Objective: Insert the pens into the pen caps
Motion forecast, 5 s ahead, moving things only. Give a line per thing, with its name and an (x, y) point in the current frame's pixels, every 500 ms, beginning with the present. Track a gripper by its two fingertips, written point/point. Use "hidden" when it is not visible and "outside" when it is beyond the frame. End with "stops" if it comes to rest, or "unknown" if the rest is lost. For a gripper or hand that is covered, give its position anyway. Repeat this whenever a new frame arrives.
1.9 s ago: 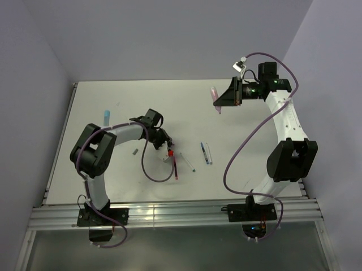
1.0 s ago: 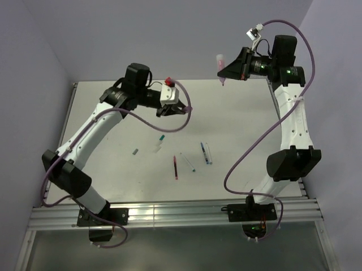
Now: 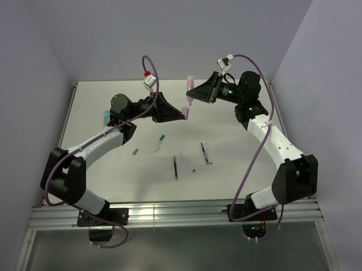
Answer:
pink highlighter: (190, 90) (189, 89) (188, 92) (185, 94) (184, 95) (183, 96) (181, 96) (181, 98) (179, 99) (175, 106) (170, 115)
pink highlighter cap: (185, 113) (186, 113) (186, 113) (185, 111) (183, 110) (181, 110) (179, 110) (177, 110) (175, 111) (172, 117) (169, 125)
robot's left gripper: (185, 115)/(184, 116) (186, 115)/(185, 116) (186, 115)/(186, 116) (184, 112)/(183, 112) (182, 112)/(181, 111) (179, 112)/(179, 111) (178, 111)/(177, 110) (175, 111)/(175, 110) (173, 111)/(173, 110) (171, 112)/(171, 111) (166, 109)/(166, 104)
robot's right gripper: (186, 93)/(187, 94) (185, 92)/(186, 92) (184, 94)/(184, 95) (182, 97)/(182, 98) (180, 99)/(180, 100) (178, 100)/(179, 101) (177, 100)/(177, 101) (176, 101)/(176, 102) (173, 102)/(174, 103) (171, 104)/(172, 105) (165, 119)/(165, 121)

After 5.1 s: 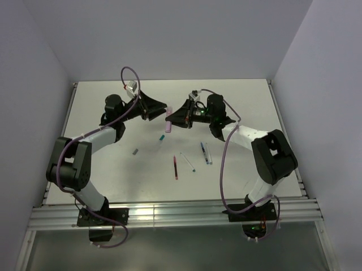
robot's left gripper: (165, 110)/(166, 105) (166, 118)/(166, 113) (174, 124)/(174, 120) (176, 128)/(177, 125) (177, 128)/(177, 126) (174, 129)/(174, 127) (173, 130)/(173, 128) (172, 131)/(172, 129) (174, 132)/(174, 131) stops
robot's right gripper: (166, 119)/(166, 121) (170, 115)/(170, 117) (170, 115)/(170, 117) (170, 115)/(170, 116) (171, 115)/(171, 117) (168, 117)/(169, 118) (167, 117)/(167, 118) (168, 113)/(169, 119) (170, 110)/(171, 111) (172, 113)/(172, 114) (172, 113)/(172, 113)

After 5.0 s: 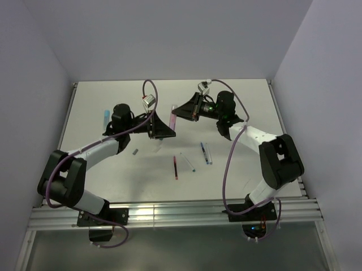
pink highlighter: (173, 117) (171, 116) (172, 116) (170, 116) (167, 117) (166, 119) (165, 121) (165, 120) (164, 120) (166, 129) (167, 136)
pink highlighter cap: (172, 128) (170, 128) (171, 128) (169, 128) (166, 129) (164, 132) (164, 133) (164, 133) (164, 133) (166, 142) (168, 149)
robot's left gripper: (175, 133)/(175, 132) (174, 133)/(174, 132) (174, 134)/(175, 133) (171, 135)/(172, 134) (170, 134)/(169, 134) (168, 136)/(167, 137) (168, 137)/(167, 138) (167, 137)/(167, 138) (167, 136)/(167, 137) (163, 125)/(163, 126) (147, 119)/(152, 127)
robot's right gripper: (172, 113)/(172, 113) (170, 112)/(171, 113) (170, 113)/(171, 114) (168, 114)/(169, 115) (166, 113)/(166, 113) (166, 117)/(166, 116) (164, 119)/(164, 118) (164, 119)/(164, 118) (163, 117)/(164, 116) (164, 131)/(164, 130) (166, 128)/(166, 128)

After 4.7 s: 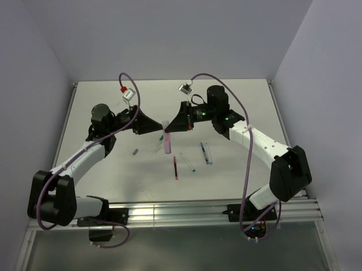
pink highlighter: (167, 135) (167, 136) (162, 148) (157, 146) (154, 147) (154, 150) (152, 147) (139, 117) (119, 102) (85, 115) (90, 117)
pink highlighter cap: (167, 148) (168, 149) (166, 162) (161, 158) (160, 160) (159, 162) (158, 158) (145, 117) (137, 90) hidden hidden
robot's left gripper: (161, 125)/(162, 126) (131, 113)/(139, 129) (142, 140)/(143, 148) (148, 149)/(148, 156) (156, 153)/(156, 157) (158, 154)/(157, 155) (157, 152)/(157, 152) (153, 140)/(153, 141) (113, 102)/(115, 103) (83, 117)/(85, 117) (94, 120)/(96, 120)
robot's right gripper: (165, 130)/(165, 130) (165, 130)/(165, 131) (159, 143)/(159, 144) (154, 142)/(154, 143) (150, 143)/(150, 144) (151, 144)/(151, 145) (150, 147)/(150, 148) (169, 107)/(166, 117) (192, 96)/(189, 105) (185, 105)/(187, 114) (185, 106)/(187, 115)

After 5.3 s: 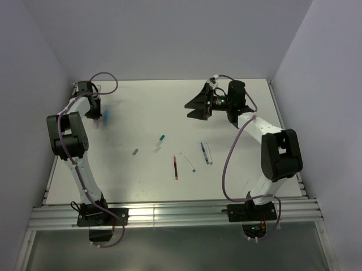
white pen with green end: (188, 162) (188, 162) (188, 162) (188, 162) (188, 162) (188, 162) (188, 162) (188, 161) (180, 145) (170, 118) (164, 114)
robot's left gripper: (95, 119)/(97, 119) (98, 119)/(101, 119) (99, 119)/(103, 119) (98, 110)/(105, 110) (103, 95)/(114, 98) (110, 106)/(120, 107) (111, 107)/(122, 108) (110, 105)/(123, 106) (116, 105)/(128, 107) (135, 109)/(139, 108) (150, 106)/(150, 106)
robot's right gripper: (185, 106)/(187, 115) (185, 106)/(187, 115) (185, 106)/(187, 115) (185, 106)/(187, 115) (179, 114)/(188, 115) (189, 155)/(196, 150) (185, 167)/(191, 161) (188, 166)/(191, 163) (186, 158)/(186, 158) (171, 112)/(171, 112) (164, 118)/(164, 118)

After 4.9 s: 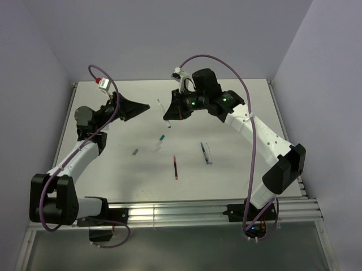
white pen with green end: (164, 113) (163, 114) (161, 115) (162, 115) (169, 115) (186, 117) (199, 117) (205, 116) stops
robot's left gripper: (148, 106)/(148, 105) (158, 105)/(158, 105) (161, 107)/(161, 107) (162, 106)/(162, 106) (164, 107)/(163, 107) (160, 105)/(167, 105) (152, 110)/(168, 115) (157, 119)/(171, 126) (159, 132)/(167, 135) (159, 137)/(165, 139) (162, 135)/(166, 137)
robot's right gripper: (165, 118)/(165, 118) (162, 120)/(162, 120) (162, 120)/(162, 120) (158, 120)/(164, 118) (160, 120)/(161, 120) (182, 123)/(183, 123) (196, 122)/(197, 122) (202, 120)/(203, 120) stops

